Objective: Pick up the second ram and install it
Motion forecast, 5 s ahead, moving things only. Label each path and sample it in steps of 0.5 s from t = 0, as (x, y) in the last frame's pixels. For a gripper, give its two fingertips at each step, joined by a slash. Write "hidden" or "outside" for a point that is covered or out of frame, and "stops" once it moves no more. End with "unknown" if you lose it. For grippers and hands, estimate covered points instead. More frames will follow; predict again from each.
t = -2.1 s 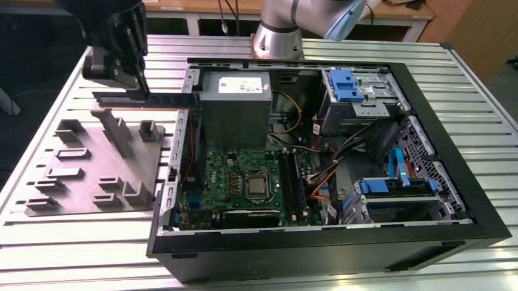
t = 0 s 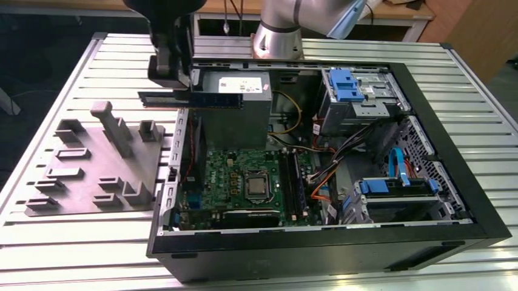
dark blue RAM stick: (190, 100) (201, 100) (212, 100) (223, 100) (235, 100) (247, 100) (259, 100) (265, 100) (267, 101) (267, 104) (267, 108)
gripper: (185, 105)/(185, 106) (195, 104)/(194, 106) (205, 104)/(205, 106) (216, 104)/(216, 105) (228, 104)/(228, 105) (240, 104)/(240, 105) (252, 104)/(252, 105) (261, 104)/(261, 105) (262, 104)/(262, 105) (262, 106)/(262, 107) (262, 111)/(262, 112)

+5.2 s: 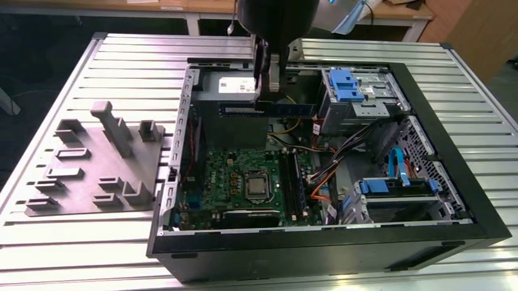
dark blue RAM stick: (267, 110) (266, 114) (265, 119) (265, 123) (264, 127) (264, 132) (262, 135) (261, 138) stops
gripper: (262, 113)/(262, 114) (262, 117)/(262, 118) (261, 121)/(261, 122) (261, 125)/(261, 126) (260, 129)/(261, 130) (260, 133)/(260, 134) (260, 137)/(260, 138) (259, 140)/(259, 141) stops

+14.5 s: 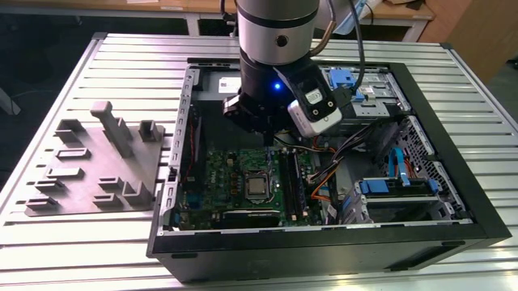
dark blue RAM stick: (269, 150) (270, 150) (273, 150) (278, 151) (283, 152) (287, 154) (287, 156) (289, 158) (291, 160) stops
gripper: (270, 146)/(269, 146) (270, 146)/(269, 146) (274, 146)/(273, 147) (280, 147)/(279, 147) (286, 147)/(285, 147) (288, 149)/(286, 149) (287, 152)/(286, 152) (290, 153)/(288, 153) (291, 155)/(290, 155) stops

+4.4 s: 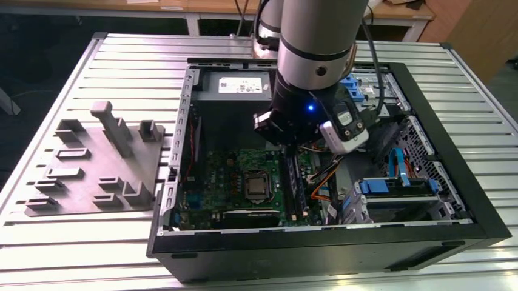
dark blue RAM stick: (291, 162) (291, 164) (291, 166) (291, 167) (291, 169) (291, 171) (293, 172) (293, 174) stops
gripper: (292, 156)/(291, 156) (292, 158)/(290, 158) (291, 160)/(290, 160) (291, 162)/(290, 162) (291, 163)/(290, 163) (291, 164)/(290, 164) (293, 165)/(292, 165) (293, 167)/(292, 167) stops

